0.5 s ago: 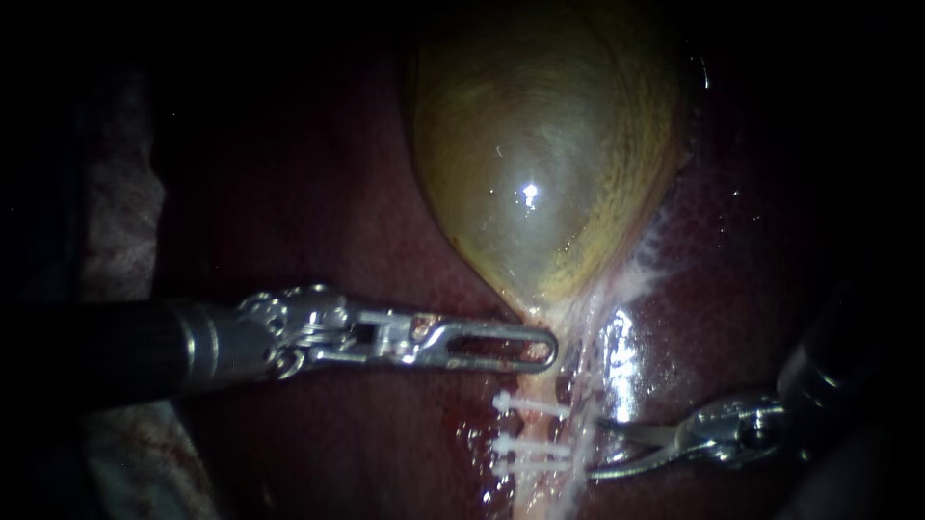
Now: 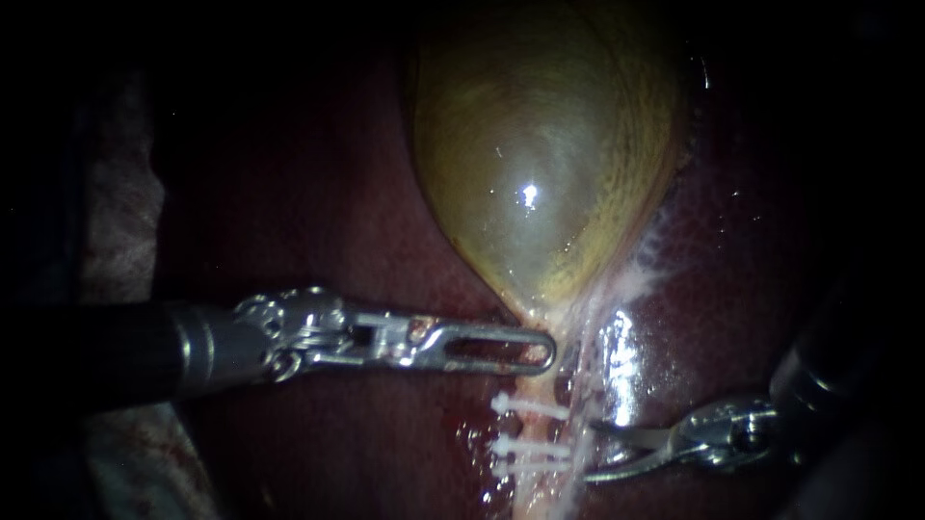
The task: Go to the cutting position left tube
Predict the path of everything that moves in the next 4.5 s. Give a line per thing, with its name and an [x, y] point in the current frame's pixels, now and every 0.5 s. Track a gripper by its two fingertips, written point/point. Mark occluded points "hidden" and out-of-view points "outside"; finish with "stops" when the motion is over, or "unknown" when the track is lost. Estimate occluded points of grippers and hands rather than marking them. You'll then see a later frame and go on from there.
left gripper: [555, 348]/[552, 354] [540, 354]/[537, 360] [525, 360]/[522, 365] stops
right gripper: [585, 478]/[590, 425] [551, 467]/[562, 417] [517, 456]/[535, 410] [510, 461]/[529, 417] [502, 465]/[522, 424] [485, 463]/[510, 425] [467, 462]/[499, 426] [467, 460]/[491, 427] stops

